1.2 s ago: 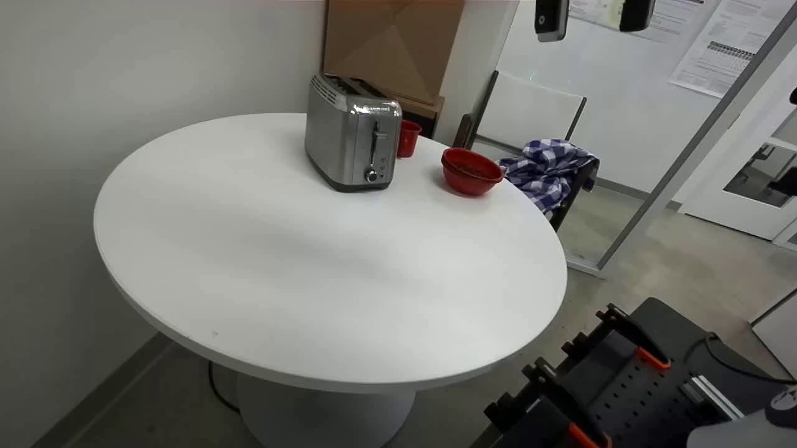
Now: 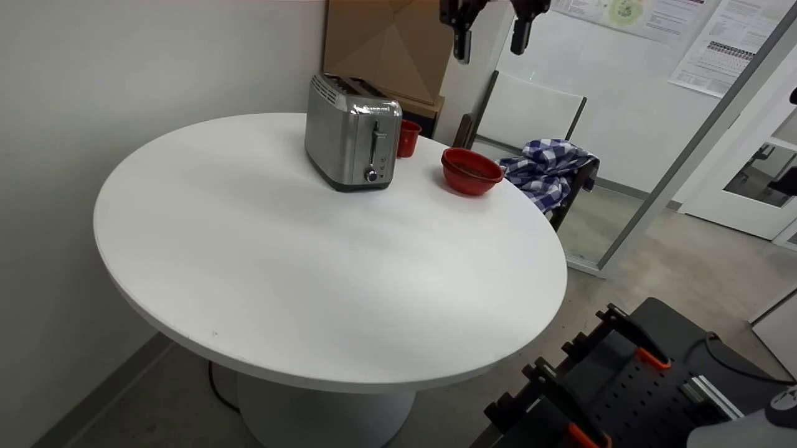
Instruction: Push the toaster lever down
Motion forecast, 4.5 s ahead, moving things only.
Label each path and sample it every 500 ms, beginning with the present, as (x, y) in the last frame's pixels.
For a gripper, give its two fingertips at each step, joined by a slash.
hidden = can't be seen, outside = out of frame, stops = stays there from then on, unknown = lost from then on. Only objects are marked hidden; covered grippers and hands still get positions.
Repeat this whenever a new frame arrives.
silver toaster lever: (380, 134) (380, 134) (380, 134) (380, 134) (380, 134) (379, 142) (377, 156) (376, 164) stops
gripper: (513, 52)/(464, 61) (444, 69)/(429, 71) (401, 89)/(400, 89) (389, 101)/(388, 101) (380, 115)/(379, 115) (378, 133)/(378, 133) (378, 151)/(377, 151) (378, 158)/(377, 158) (389, 161)/(373, 164) (403, 127)/(361, 131)

